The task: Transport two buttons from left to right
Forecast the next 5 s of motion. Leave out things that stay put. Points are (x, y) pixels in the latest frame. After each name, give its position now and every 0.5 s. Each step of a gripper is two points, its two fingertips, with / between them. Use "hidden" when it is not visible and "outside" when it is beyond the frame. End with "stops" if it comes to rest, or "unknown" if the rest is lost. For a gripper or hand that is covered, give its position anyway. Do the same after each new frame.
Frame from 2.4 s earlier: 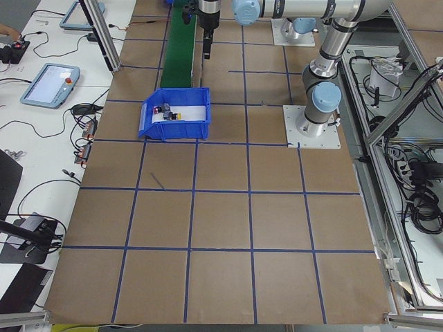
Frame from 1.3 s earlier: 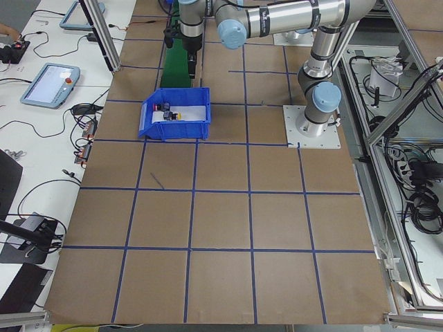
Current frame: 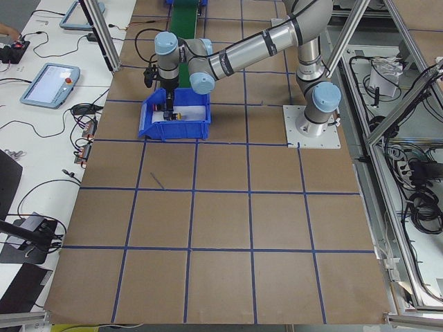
yellow-capped push button: (172, 116) (172, 116) (172, 116) (172, 116) (172, 115) (171, 115) (174, 99) (177, 80) (177, 69) (177, 65) (174, 71)
robot's left gripper: (171, 110)/(172, 96) (170, 115)/(172, 101) (171, 118)/(172, 103) (172, 121)/(173, 107) (172, 121)/(173, 111) (171, 118)/(172, 112) (174, 103)/(175, 97) (178, 81)/(177, 75) (181, 67)/(180, 61) (177, 67)/(176, 61) (173, 68)/(172, 63)

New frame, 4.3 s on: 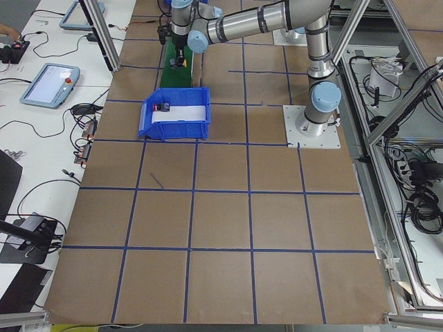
yellow-capped push button: (178, 63) (175, 69) (173, 73) (174, 73) (175, 72) (175, 71) hidden hidden hidden hidden hidden
robot's left gripper: (179, 66)/(178, 61) (174, 67)/(173, 62) (173, 70)/(171, 61) (168, 78)/(167, 65) (159, 97)/(163, 84) (157, 98)/(167, 86) (157, 95)/(170, 84) (168, 95)/(178, 82) (166, 93)/(180, 83) (160, 96)/(179, 89) (159, 100)/(177, 95)

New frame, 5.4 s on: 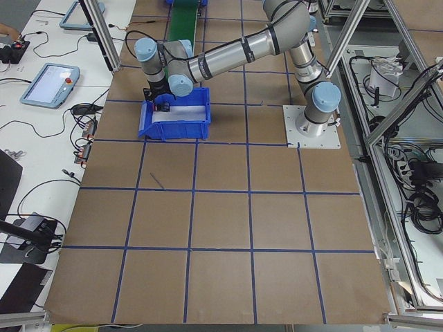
yellow-capped push button: hidden hidden hidden hidden (177, 50) (177, 49) (177, 48) (178, 47) (178, 45) (177, 41) hidden
robot's left gripper: (156, 104)/(174, 99) (154, 104)/(172, 100) (153, 104)/(171, 102) (151, 105)/(169, 103) (151, 106)/(168, 104) (151, 106)/(169, 105) (151, 107)/(169, 105) (151, 107)/(168, 106) (157, 108)/(163, 107) (156, 107)/(161, 106) (154, 104)/(160, 103)
robot's right gripper: outside outside outside outside (197, 14)/(198, 4) (183, 30)/(186, 20) (170, 42)/(173, 32) (170, 47)/(173, 37) (173, 49)/(175, 39) (175, 47)/(176, 42) (171, 29)/(171, 24)

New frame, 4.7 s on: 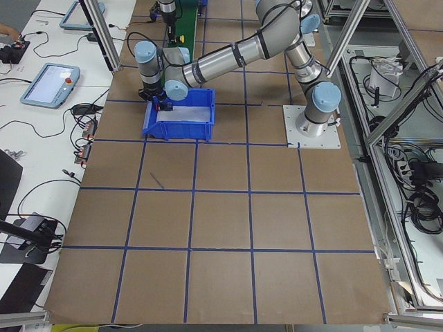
red-capped push button: (165, 107) (165, 107) (165, 107) (165, 107) (165, 107) (165, 107) (164, 106) (164, 106) (163, 101) (161, 92) (161, 80)
robot's left gripper: (154, 105)/(160, 104) (153, 104)/(163, 103) (151, 105)/(169, 104) (152, 104)/(170, 103) (155, 105)/(173, 104) (156, 107)/(174, 105) (157, 107)/(173, 105) (158, 107)/(172, 106) (156, 105)/(170, 104) (153, 96)/(169, 95) (153, 82)/(169, 81)
robot's right gripper: (173, 42)/(174, 38) (171, 15)/(171, 11) outside outside outside outside outside outside outside stops

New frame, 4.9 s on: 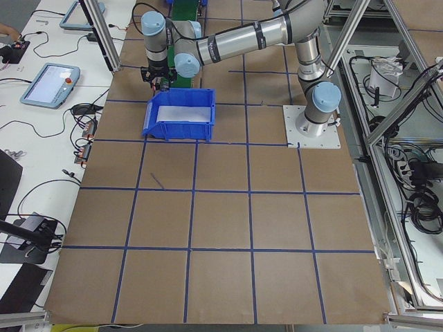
red-capped push button: (161, 85) (163, 69) (167, 71) (170, 71) hidden hidden hidden hidden hidden hidden hidden
robot's left gripper: (153, 86)/(169, 86) (156, 68)/(171, 67) (162, 68)/(176, 67) (161, 68)/(178, 64) (157, 77)/(175, 71) (155, 103)/(173, 95) (161, 115)/(177, 106) (162, 117)/(178, 108) (162, 118)/(178, 108) stops

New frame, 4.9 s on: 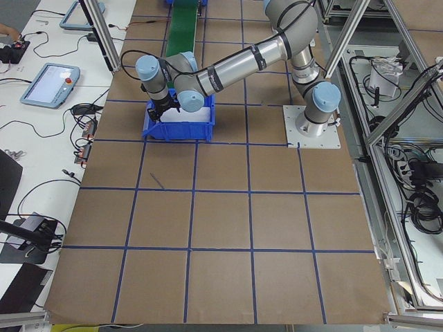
red-capped push button: hidden hidden hidden hidden hidden (173, 50) (173, 49) (174, 48) (173, 44) (170, 32) (168, 20)
robot's left gripper: (162, 122)/(178, 112) (158, 107)/(176, 99) (166, 85)/(182, 75) (179, 69)/(190, 55) (192, 64)/(198, 48) (200, 62)/(206, 46) (199, 62)/(205, 46) (205, 67)/(210, 51) stops
robot's right gripper: outside outside outside (187, 15)/(183, 5) (185, 29)/(180, 20) (181, 41)/(176, 31) (179, 46)/(175, 37) (180, 48)/(175, 38) (180, 49)/(176, 40) (178, 47)/(176, 42) (171, 32)/(170, 28)

